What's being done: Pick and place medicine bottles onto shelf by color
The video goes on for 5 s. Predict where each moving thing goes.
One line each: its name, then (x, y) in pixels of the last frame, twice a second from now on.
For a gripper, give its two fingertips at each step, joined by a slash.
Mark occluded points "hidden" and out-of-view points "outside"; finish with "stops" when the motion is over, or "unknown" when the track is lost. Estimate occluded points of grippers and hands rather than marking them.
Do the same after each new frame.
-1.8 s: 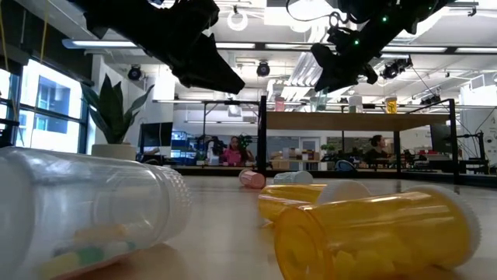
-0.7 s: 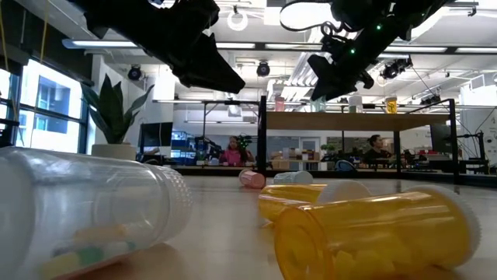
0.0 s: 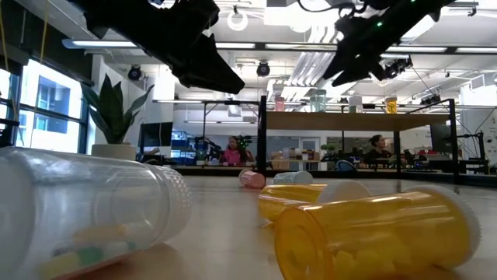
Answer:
clear pill bottle with white cap: hidden hidden hidden hidden hidden hidden hidden hidden hidden (446, 68) (367, 72)
robot's right gripper: (324, 78)/(331, 86) (365, 48)/(365, 64) outside/(401, 6) outside outside outside outside outside outside outside (367, 65)/(362, 72)

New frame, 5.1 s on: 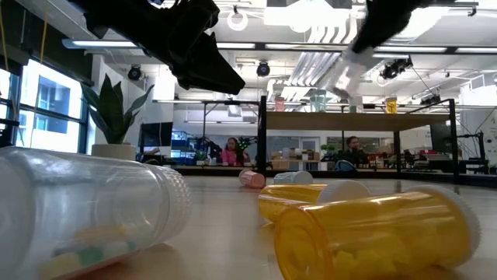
clear pill bottle with white cap: (348, 73) (341, 47) (364, 63) (369, 84) (367, 99) stops
robot's left gripper: (241, 91)/(246, 88) (240, 91)/(246, 88) (238, 95)/(244, 92) (238, 95)/(244, 92) (238, 95)/(244, 92) (238, 95)/(244, 92) (238, 95)/(244, 92) (238, 95)/(243, 92) (227, 109)/(231, 108) (222, 102)/(224, 100) (148, 129)/(143, 118)
robot's right gripper: (351, 54)/(350, 59) (344, 19)/(350, 22) (366, 52)/(374, 54) (363, 81)/(371, 81) (362, 95)/(370, 95) (357, 96)/(368, 96) (358, 95)/(369, 95) (345, 70)/(356, 72) (364, 72)/(369, 74) (397, 102)/(398, 101) (356, 79)/(360, 81)

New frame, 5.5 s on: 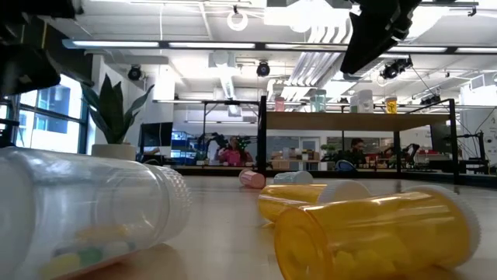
robot's left gripper: (24, 127)/outside outside outside outside outside outside outside outside outside (106, 46)/(85, 41) (224, 23)/(222, 22)

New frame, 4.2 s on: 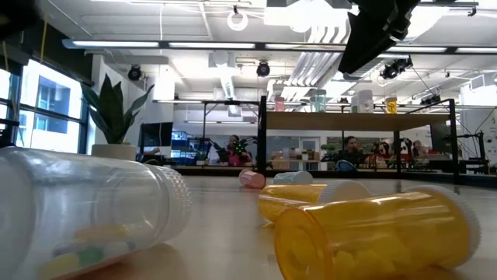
pink pill bottle: hidden hidden (231, 32) (250, 40) (276, 63) (280, 99) (280, 102) stops
robot's left gripper: outside (180, 29)/(170, 27) (227, 17)/(228, 16) (241, 10)/(243, 8) (272, 51)/(275, 49) (274, 84)/(277, 82) (275, 90)/(277, 88) (275, 89)/(278, 87) (274, 90)/(278, 87) (275, 89)/(279, 87) (258, 66)/(261, 62)
robot's right gripper: (341, 72)/(347, 73) (343, 70)/(349, 72) (344, 70)/(352, 73) (349, 65)/(356, 69) stops

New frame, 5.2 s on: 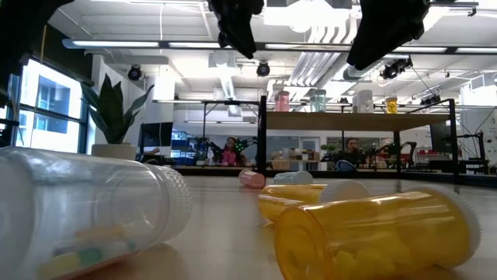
amber pill bottle with white cap: (314, 203) (314, 203) (314, 203) (314, 203) (314, 203) (316, 203) (326, 202) (332, 202) (346, 168) (355, 126) (371, 60)
robot's left gripper: (248, 54)/(251, 50) (240, 86)/(240, 81) (241, 105)/(228, 101) (260, 74)/(227, 73) (316, 112)/(282, 122) (328, 168)/(296, 186) (321, 208)/(288, 229) (315, 211)/(298, 223) (320, 195)/(308, 202) (327, 151)/(319, 150) (355, 93)/(352, 90)
robot's right gripper: (350, 65)/(357, 70) (357, 63)/(361, 67) (357, 62)/(362, 67) (356, 62)/(361, 67) (355, 62)/(360, 66) (355, 62)/(360, 66) (354, 61)/(359, 66) (354, 61)/(359, 66) (355, 61)/(359, 65) (350, 43)/(353, 49) (345, 4)/(342, 14)

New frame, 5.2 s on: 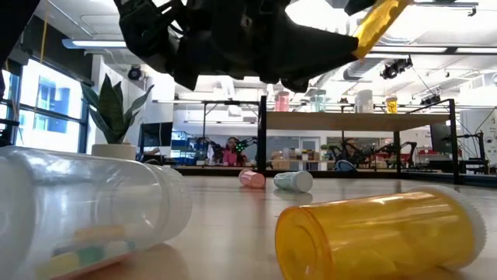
amber pill bottle with white cap: (383, 19) (368, 2) (363, 3) (359, 0) (360, 0) (360, 0) (359, 0) (358, 0) (364, 11) (373, 33) (385, 54)
robot's left gripper: (361, 62)/(359, 58) (354, 35)/(354, 30) (350, 33)/(350, 26) (349, 25)/(350, 17) (352, 12)/(353, 4) (353, 13)/(354, 5) (353, 14)/(354, 4) (353, 28)/(355, 15) (339, 62)/(343, 44) (335, 63)/(335, 48) (310, 44)/(310, 31)
robot's right gripper: (354, 3)/(346, 15) outside outside outside outside outside outside outside (367, 10)/(368, 13) (364, 32)/(369, 32) (381, 59)/(388, 58)

